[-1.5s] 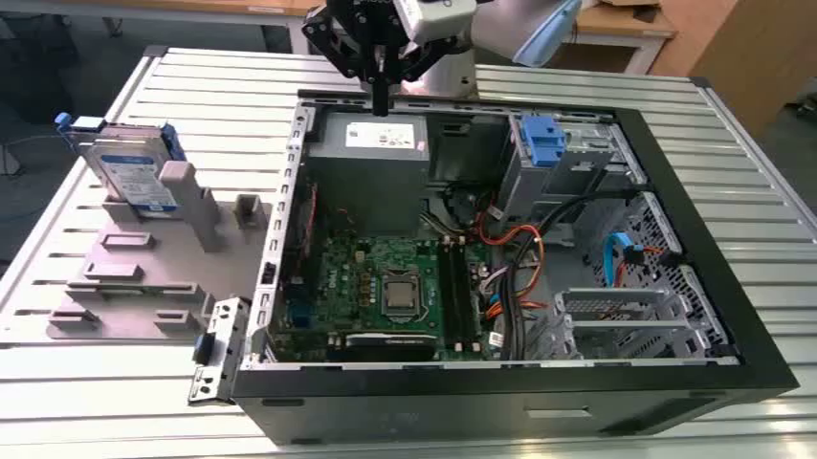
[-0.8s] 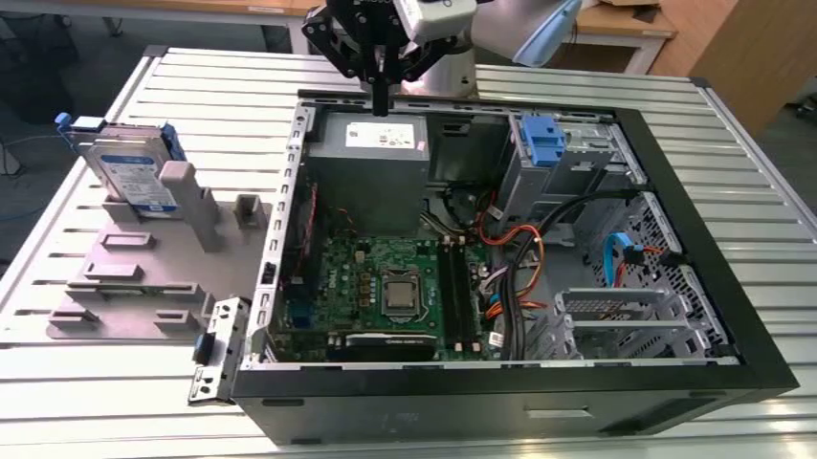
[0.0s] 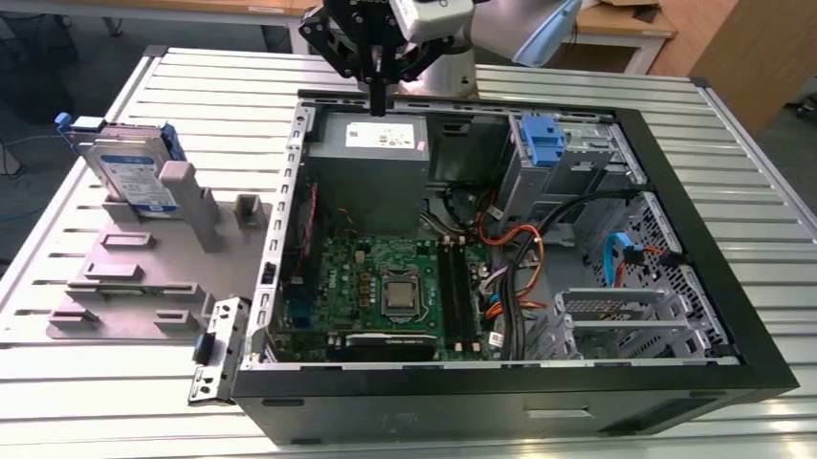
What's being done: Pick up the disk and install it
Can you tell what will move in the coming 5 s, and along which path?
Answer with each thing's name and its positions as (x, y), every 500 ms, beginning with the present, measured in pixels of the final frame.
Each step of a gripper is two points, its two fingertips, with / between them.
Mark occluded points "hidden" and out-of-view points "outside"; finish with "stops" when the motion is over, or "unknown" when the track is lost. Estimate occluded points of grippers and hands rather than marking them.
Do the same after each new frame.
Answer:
gripper: (384, 113)/(383, 113) (373, 113)/(372, 113) (361, 113)/(361, 113) (352, 113)/(351, 113) (343, 113)/(343, 113) (337, 113)/(336, 113) (333, 113)/(332, 113) (328, 114)/(327, 114) (323, 114)/(322, 114) (316, 114)/(315, 114) (309, 114)/(308, 114)

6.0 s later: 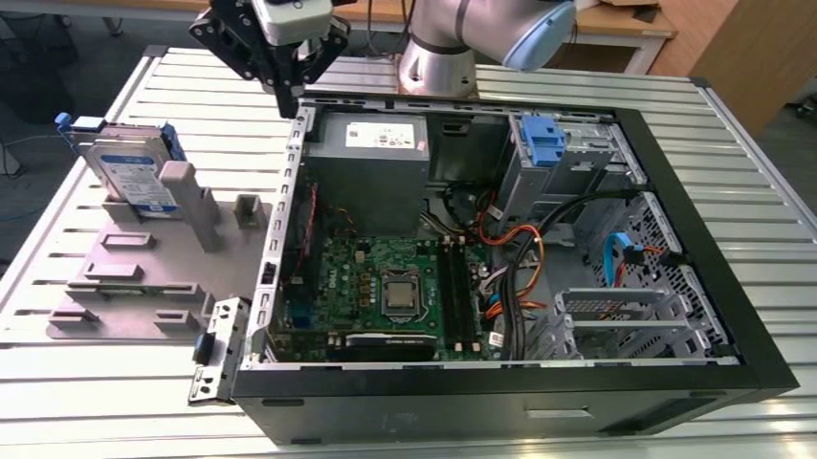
gripper: (297, 115)/(296, 115) (290, 115)/(289, 115) (283, 115)/(282, 115) (277, 116)/(276, 116) (272, 116)/(271, 116) (267, 117)/(266, 117) (259, 117)/(259, 117) (250, 118)/(249, 118) (241, 118)/(240, 118) (233, 117)/(232, 117) (225, 116)/(224, 116)

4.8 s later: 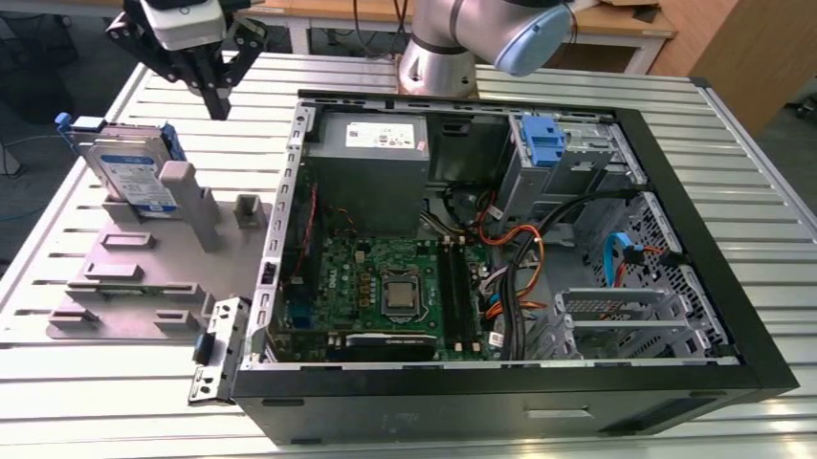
gripper: (228, 116)/(228, 116) (220, 116)/(219, 116) (218, 116)/(217, 116) (218, 116)/(217, 116) (217, 116)/(216, 116) (212, 116)/(211, 116) (205, 116)/(205, 116) (194, 116)/(194, 116) (182, 117)/(181, 117) (174, 118)/(174, 118) (166, 117)/(165, 117)

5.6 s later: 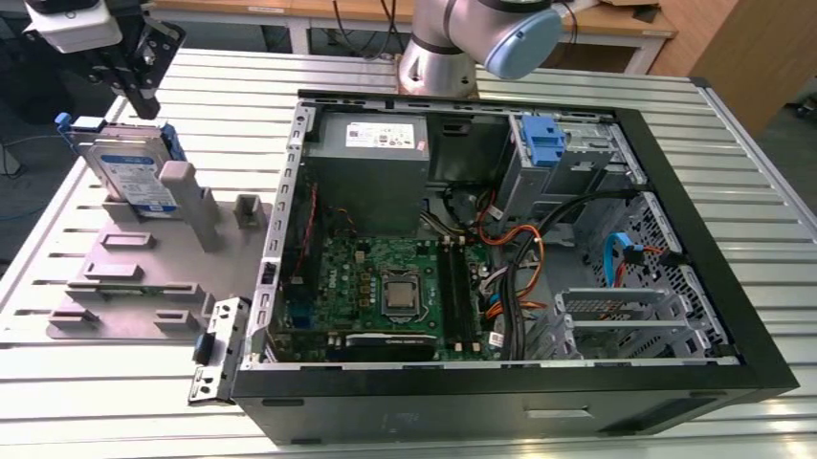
gripper: (157, 116)/(156, 116) (149, 117)/(148, 117) (143, 119)/(143, 119) (137, 120)/(136, 120) (130, 120)/(130, 120) (127, 121)/(126, 121) (127, 121)/(126, 121) (123, 121)/(122, 121) stops

